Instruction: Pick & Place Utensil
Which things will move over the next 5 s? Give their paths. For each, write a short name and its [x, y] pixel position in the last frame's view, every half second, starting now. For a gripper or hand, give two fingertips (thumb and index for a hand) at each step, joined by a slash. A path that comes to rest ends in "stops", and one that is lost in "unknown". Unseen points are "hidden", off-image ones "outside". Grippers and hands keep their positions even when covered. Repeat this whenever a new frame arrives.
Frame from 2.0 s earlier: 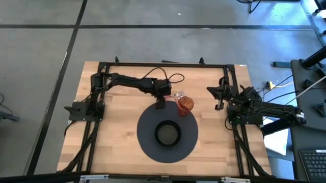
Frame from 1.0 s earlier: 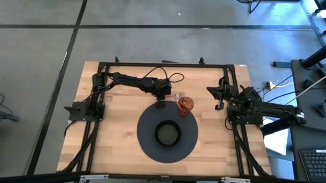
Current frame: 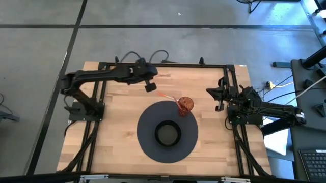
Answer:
pink-handled fork: [159, 75] [164, 73] [166, 72] [166, 72] [166, 72] [166, 72] [166, 72] [166, 74] [163, 76] [159, 79] [161, 82]
human hand: outside outside outside [142, 166]/[145, 172] [147, 165]/[150, 171] [152, 163]/[154, 170] [155, 161]/[156, 167] [149, 159]/[152, 165] [142, 166]/[147, 169] [139, 169]/[144, 173] [142, 172]/[146, 177]
robot's left gripper: [153, 73]/[153, 73] [149, 75]/[149, 75] [157, 76]/[157, 76] [164, 66]/[164, 66] [168, 68]/[168, 71] [165, 65]/[165, 69] [168, 71]/[166, 75] [163, 70]/[162, 73] [158, 76]/[157, 77] [152, 81]/[152, 82] [156, 80]/[156, 82]

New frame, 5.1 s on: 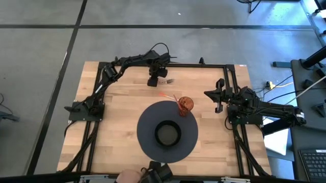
human hand: [143, 172]/[146, 178] [150, 173]/[154, 180] [150, 174]/[154, 180] [153, 179]/[158, 182] [152, 180]/[158, 182] [152, 180]/[157, 182] outside outside outside outside outside
robot's left gripper: [156, 80]/[156, 82] [163, 80]/[162, 83] [164, 77]/[164, 81] [169, 78]/[169, 82] [167, 80]/[168, 84] [166, 83]/[166, 86] [166, 83]/[167, 86] [160, 83]/[161, 87] [155, 84]/[156, 88] [152, 87]/[152, 89] [152, 87]/[152, 87]

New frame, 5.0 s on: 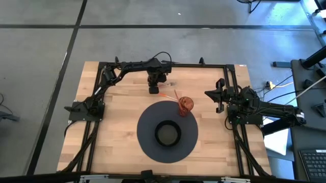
pink-handled fork: [162, 85] [158, 86] [154, 88] [153, 88] [153, 88] [153, 88] [153, 88] [153, 88] [152, 86] [150, 82] [148, 79]
robot's left gripper: [152, 87]/[152, 87] [145, 89]/[145, 89] [145, 84]/[145, 84] [163, 85]/[163, 85] [154, 85]/[154, 90] [155, 84]/[155, 91] [154, 85]/[154, 91] [155, 89]/[155, 91] [153, 84]/[153, 85] [152, 81]/[152, 82] [148, 75]/[149, 75]

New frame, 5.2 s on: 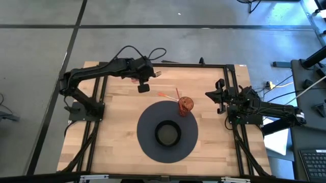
pink-handled fork: [147, 77] [149, 87] [150, 96] [152, 106] [158, 116] [158, 116] [161, 117] [165, 118] [166, 119] [164, 125] [163, 129]
robot's left gripper: [149, 76]/[149, 77] [151, 80]/[151, 81] [156, 97]/[156, 98] [158, 108]/[158, 109] [163, 114]/[163, 115] [162, 118]/[161, 119] [164, 120]/[163, 121] [168, 121]/[167, 121] [168, 122]/[167, 122] [168, 121]/[165, 122] [161, 119]/[159, 121]

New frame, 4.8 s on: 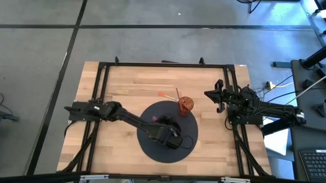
robot's left gripper: [164, 116]/[162, 118] [152, 113]/[151, 115] [148, 97]/[148, 98] [150, 88]/[150, 88] [154, 86]/[154, 86] [153, 79]/[153, 79] [153, 80]/[153, 80] [155, 85]/[155, 85] [157, 88]/[157, 88] [166, 90]/[166, 90] [174, 101]/[174, 101]
robot's right gripper: [204, 93]/[204, 92] [204, 93]/[204, 93] [204, 94]/[204, 93] [203, 93]/[203, 93] [204, 91]/[204, 91] [205, 90]/[205, 89] [206, 88]/[206, 88] [206, 88]/[206, 88] [206, 88]/[206, 88] [207, 85]/[207, 84] [207, 85]/[207, 84]

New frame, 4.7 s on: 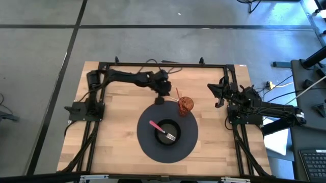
orange-handled spoon: [172, 98] [172, 97] [172, 97] [172, 96] [172, 96] [173, 96] [173, 95] [173, 93] stops
robot's left gripper: [170, 95]/[170, 95] [175, 102]/[175, 102] [172, 100]/[172, 100] [172, 97]/[172, 97] [172, 102]/[172, 102] [176, 99]/[176, 99] [174, 97]/[174, 97] [174, 93]/[174, 93] [177, 94]/[177, 94] [174, 91]/[174, 93] [176, 86]/[175, 90]

